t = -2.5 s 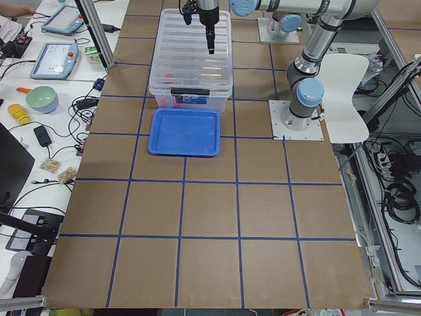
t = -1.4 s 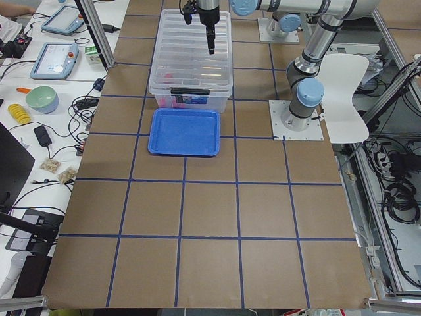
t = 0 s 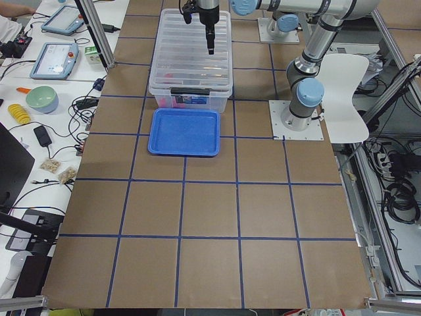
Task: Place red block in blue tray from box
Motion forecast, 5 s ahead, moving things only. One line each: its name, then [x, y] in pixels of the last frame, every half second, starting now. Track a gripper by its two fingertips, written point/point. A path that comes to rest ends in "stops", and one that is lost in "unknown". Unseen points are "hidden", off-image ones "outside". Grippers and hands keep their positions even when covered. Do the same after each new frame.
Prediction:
translucent ribbed box lid: [193, 49] [193, 46] [194, 43] [194, 38] [195, 30] [195, 26] [195, 23] stops
robot's left gripper: [210, 54]/[210, 41] [209, 54]/[209, 41] [209, 54]/[209, 41] [209, 55]/[209, 42] [205, 56]/[206, 43] [205, 61]/[205, 48] [200, 73]/[200, 60] [195, 80]/[195, 68] [195, 82]/[196, 72] [193, 88]/[195, 78] [192, 94]/[194, 84]
robot's right gripper: [197, 14]/[197, 6] [197, 15]/[197, 6] [196, 11]/[196, 3] [196, 6]/outside outside outside outside outside outside outside outside

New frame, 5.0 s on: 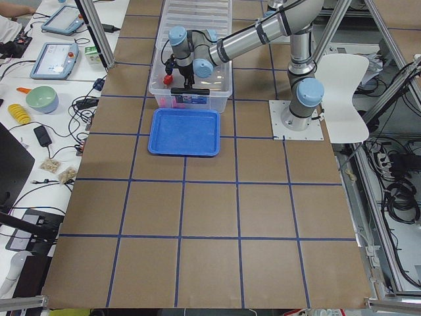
red block: hidden hidden hidden hidden hidden hidden [174, 82] [175, 92] [178, 108] [180, 124] [181, 131]
robot's left gripper: [192, 93]/[194, 84] [193, 97]/[194, 87] [193, 99]/[195, 89] [193, 99]/[194, 91] [191, 95]/[192, 90] [184, 79]/[185, 74] [178, 75]/[178, 69] [177, 101]/[177, 95] [182, 120]/[182, 114] [184, 132]/[184, 126] [184, 135]/[184, 129]

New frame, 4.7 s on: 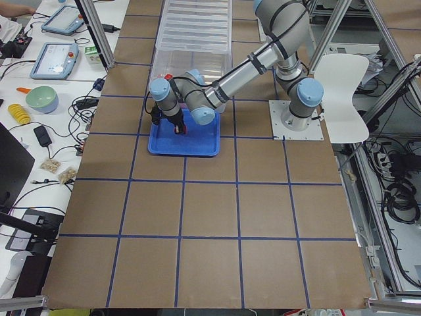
robot's left gripper: [184, 133]/[184, 127] [185, 135]/[184, 129] [185, 138]/[185, 126] [178, 128]/[179, 113] [177, 103]/[178, 86] [186, 64]/[188, 49] [198, 50]/[200, 37] [201, 51]/[203, 37] [202, 55]/[203, 41] stops

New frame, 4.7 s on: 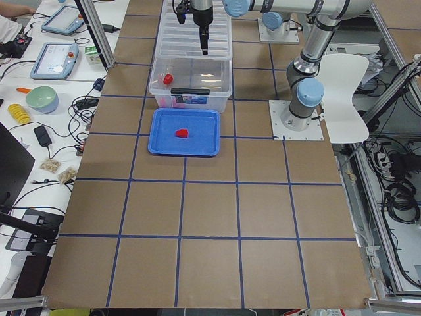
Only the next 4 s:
translucent ribbed box lid: [195, 25] [195, 29] [194, 35] [194, 41] [193, 45] [193, 48] stops
robot's right gripper: outside outside [205, 2]/outside [203, 6]/outside [202, 10]/[203, 2] [199, 8]/outside outside outside outside

